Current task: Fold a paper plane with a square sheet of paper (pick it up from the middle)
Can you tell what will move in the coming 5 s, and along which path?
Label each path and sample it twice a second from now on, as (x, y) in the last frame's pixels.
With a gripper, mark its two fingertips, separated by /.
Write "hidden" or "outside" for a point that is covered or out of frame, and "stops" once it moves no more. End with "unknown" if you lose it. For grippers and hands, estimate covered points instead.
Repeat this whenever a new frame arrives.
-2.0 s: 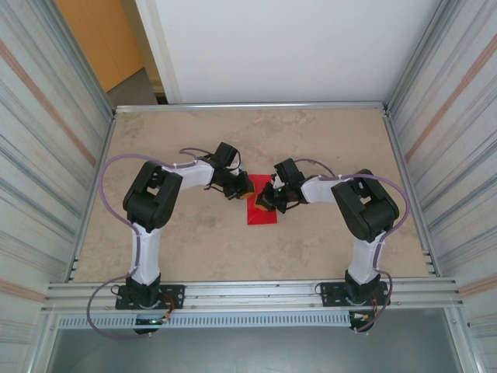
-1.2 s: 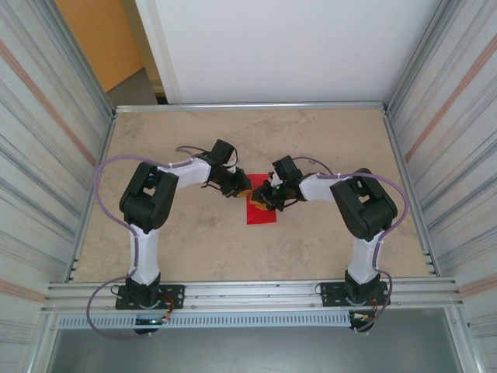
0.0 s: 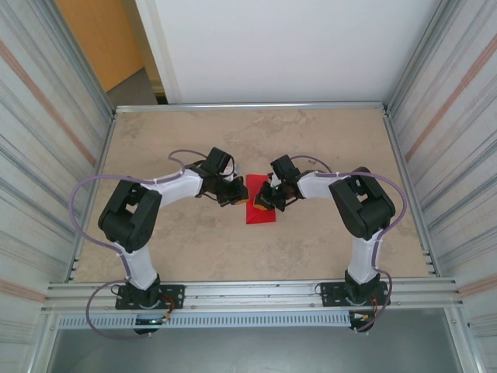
robot's left gripper: (248, 199)/(248, 199) (252, 199)/(252, 199) (249, 202)/(250, 202) (249, 202)/(249, 202) (248, 203)/(249, 202) (251, 198)/(251, 197) (258, 213)/(258, 213) (260, 213)/(260, 213) (258, 214)/(258, 214) (255, 218)/(255, 218) (242, 229)/(243, 229)

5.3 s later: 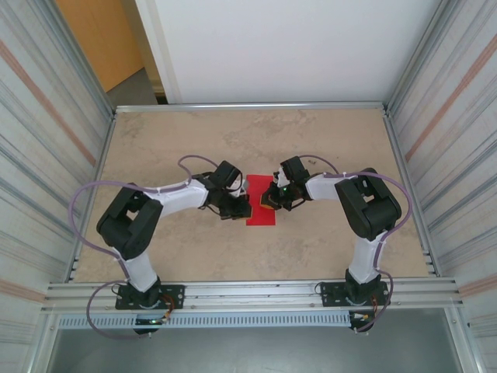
robot's left gripper: (250, 216)/(251, 216) (251, 218)/(251, 218) (251, 218)/(251, 218) (250, 219)/(251, 219) (250, 219)/(251, 219) (250, 205)/(253, 204) (250, 205)/(252, 204) (249, 205)/(251, 204) (249, 205)/(251, 204) (249, 205)/(251, 204) (244, 200)/(249, 197)
robot's right gripper: (262, 204)/(262, 204) (262, 203)/(263, 204) (257, 202)/(258, 202) (259, 209)/(259, 210) (285, 191)/(286, 191) (270, 203)/(277, 207) (267, 201)/(272, 205) (265, 204)/(269, 207) (263, 202)/(267, 205) (262, 199)/(264, 201) (261, 199)/(261, 199)

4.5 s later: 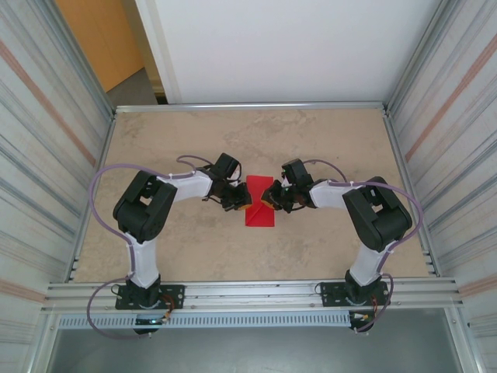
red paper: (260, 201) (258, 200) (260, 177) (254, 154) (254, 153) (257, 151) (257, 153) (238, 158) (227, 168) (228, 180) (230, 191)
robot's left gripper: (249, 205)/(251, 204) (245, 200)/(249, 197) (226, 177)/(237, 165) (241, 165)/(247, 154) (246, 166)/(250, 158) (245, 161)/(247, 158) (246, 159)/(247, 159) (234, 164)/(234, 164) (215, 179)/(215, 179) (232, 192)/(236, 194) (230, 186)/(243, 187)
robot's right gripper: (262, 199)/(264, 201) (261, 199)/(261, 199) (265, 168)/(266, 169) (261, 150)/(261, 151) (260, 148)/(260, 149) (263, 146)/(264, 147) (265, 151)/(268, 157) (289, 151)/(295, 157) (298, 160)/(306, 166) (311, 163)/(318, 170) (296, 170)/(304, 176)

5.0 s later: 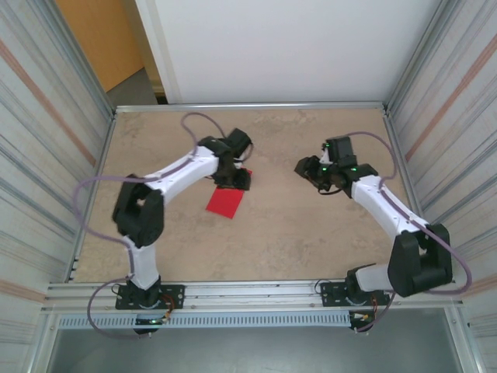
red paper: (230, 191) (233, 194) (236, 196) (240, 198) (244, 199) (248, 200) stops
robot's left gripper: (231, 187)/(244, 188) (182, 190)/(203, 180) (186, 190)/(208, 178) (210, 199)/(227, 189) (225, 215)/(236, 209) (230, 219)/(241, 213) (239, 207)/(246, 203) (243, 198)/(246, 196) (244, 199)/(244, 199) stops
robot's right gripper: (297, 169)/(305, 176) (231, 192)/(239, 193) (228, 198)/(234, 199) (253, 203)/(259, 205) (252, 199)/(256, 201) (253, 199)/(257, 202) (254, 201)/(258, 203) (255, 202)/(259, 204) (256, 197)/(265, 201) (242, 209)/(256, 203) (237, 216)/(249, 208)

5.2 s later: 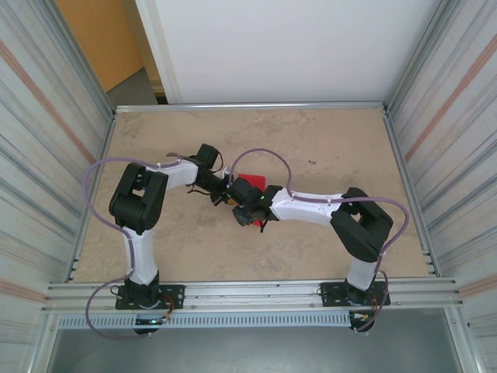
red paper: (251, 200) (251, 199) (252, 202) (248, 208) stops
robot's left gripper: (242, 199)/(243, 199) (241, 199)/(243, 198) (226, 186)/(231, 182) (246, 194)/(249, 192) (246, 196)/(248, 195) (246, 197)/(248, 196) (245, 196)/(247, 195) (239, 202)/(240, 201) stops
robot's right gripper: (241, 214)/(249, 208) (247, 210)/(247, 210) (246, 217)/(246, 217) (241, 219)/(241, 219) (246, 216)/(246, 216) stops

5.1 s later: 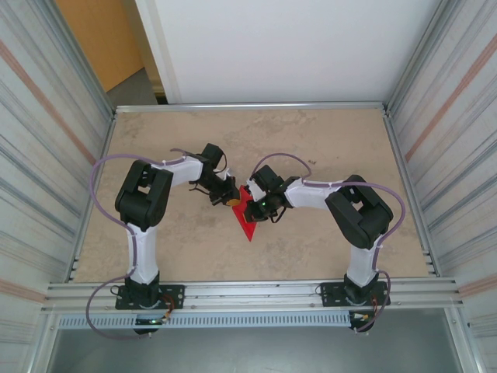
robot's left gripper: (240, 202)/(240, 202) (240, 202)/(240, 202) (240, 196)/(241, 195) (239, 215)/(240, 214) (241, 214)/(242, 213) (240, 217)/(241, 216) (240, 217)/(241, 217) (243, 216)/(244, 216) (245, 215)/(245, 215) (245, 215)/(245, 215) (246, 213)/(248, 212)
robot's right gripper: (246, 219)/(247, 219) (247, 219)/(248, 219) (247, 219)/(247, 219) (246, 219)/(247, 219) (246, 219)/(246, 219) (246, 219)/(246, 219) (245, 217)/(249, 217) (251, 203)/(256, 203) (248, 217)/(249, 217) (248, 221)/(249, 222) (249, 223)/(250, 223)

